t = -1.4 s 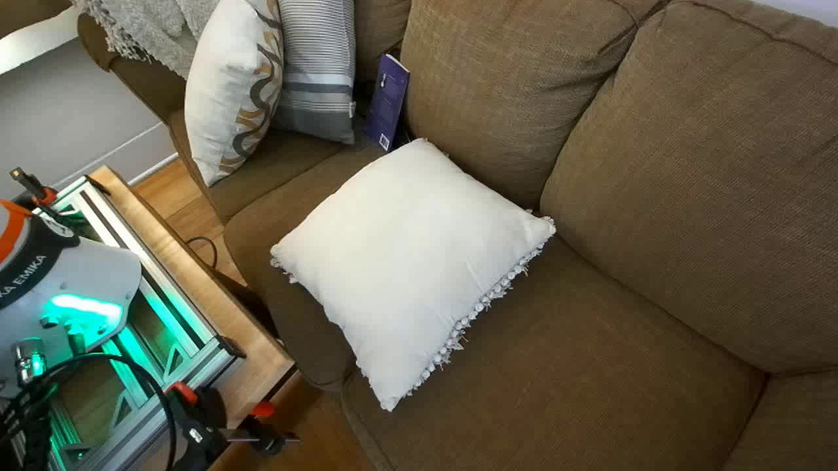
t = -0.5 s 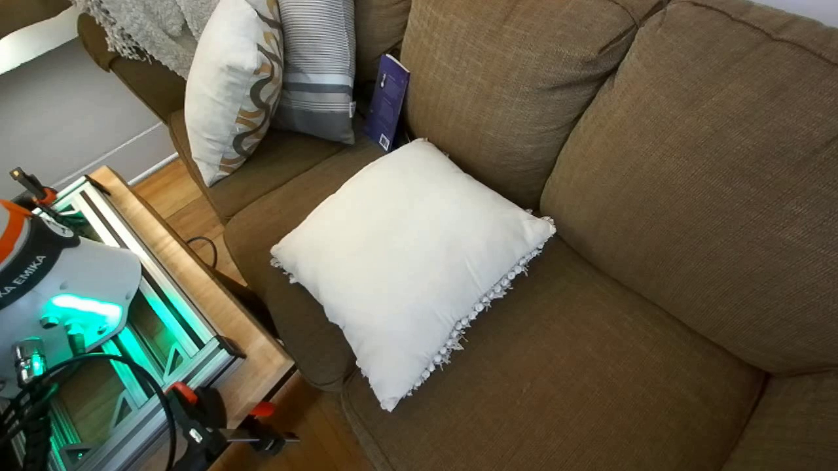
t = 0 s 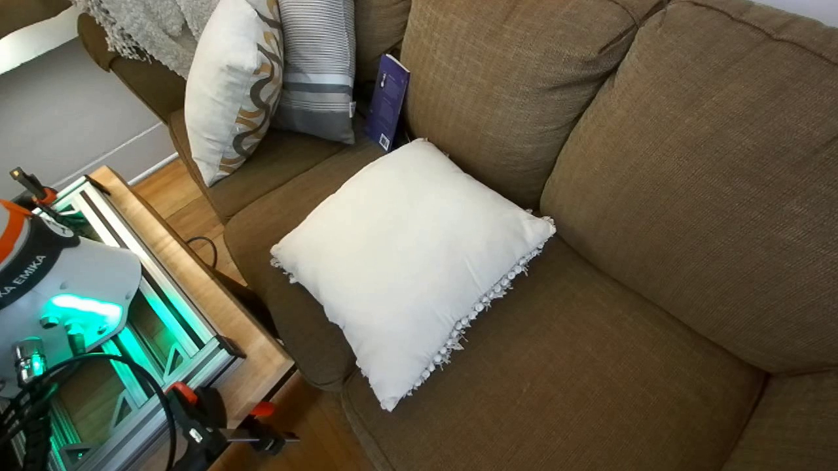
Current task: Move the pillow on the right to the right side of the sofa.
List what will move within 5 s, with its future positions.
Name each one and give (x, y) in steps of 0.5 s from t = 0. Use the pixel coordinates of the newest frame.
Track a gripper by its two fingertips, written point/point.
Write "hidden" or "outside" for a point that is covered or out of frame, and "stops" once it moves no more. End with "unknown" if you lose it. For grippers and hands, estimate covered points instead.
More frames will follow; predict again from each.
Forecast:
gripper: outside outside (334, 56)/(279, 40) (332, 58)/(277, 42) (361, 60)/(319, 44) (368, 119)/(342, 101) (371, 122)/(346, 105) (363, 132)/(339, 124) (348, 138)/(333, 130) (356, 149)/(349, 146) (377, 171)/(365, 172)

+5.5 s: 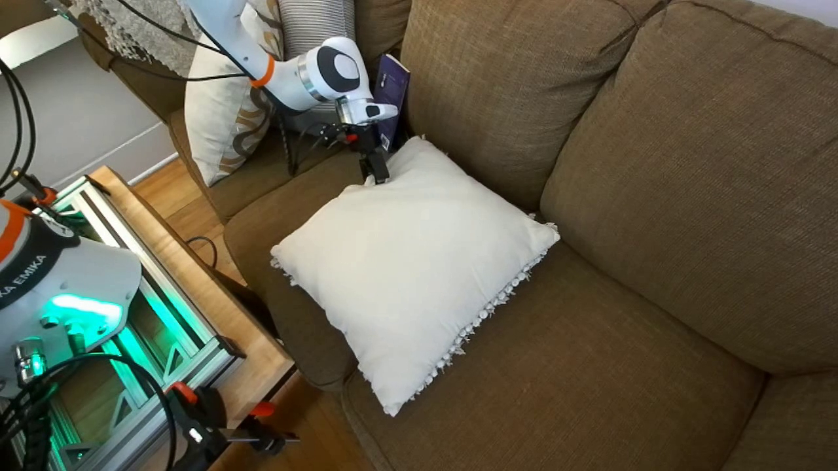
gripper: (386, 198)/(378, 198) (381, 170)/(378, 170) (373, 136)/(373, 136) (355, 147)/(351, 151) (370, 156)/(362, 163) (376, 151)/(369, 158) (389, 174)/(383, 178) (390, 175)/(389, 177) (384, 170)/(384, 170) (384, 166)/(384, 166) (371, 157)/(372, 156)

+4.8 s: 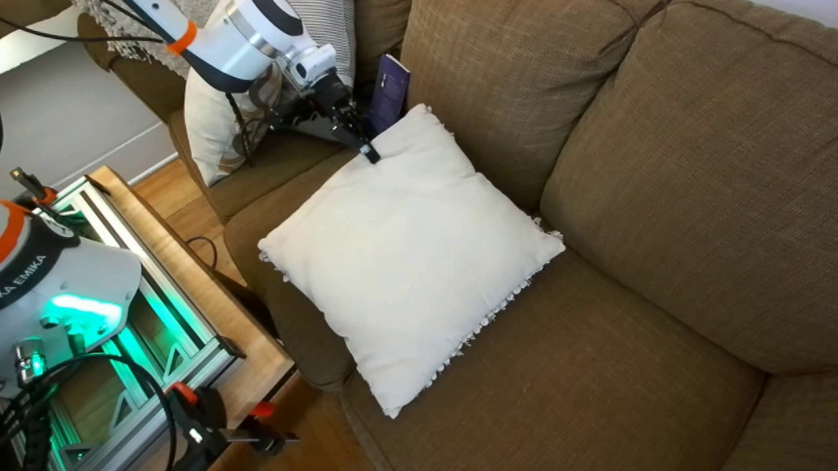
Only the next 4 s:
white fringed pillow: (406, 259) (402, 256) (398, 252) (419, 253) (457, 256) (495, 259) (499, 312) (501, 369) (503, 411)
gripper: (377, 158)/(378, 158) (375, 159)/(376, 158) (368, 162)/(370, 160) (373, 160)/(376, 158) (403, 171)/(408, 168) (382, 128)/(389, 125) (378, 127)/(428, 106) (364, 167)/(418, 139) (361, 169)/(402, 142)

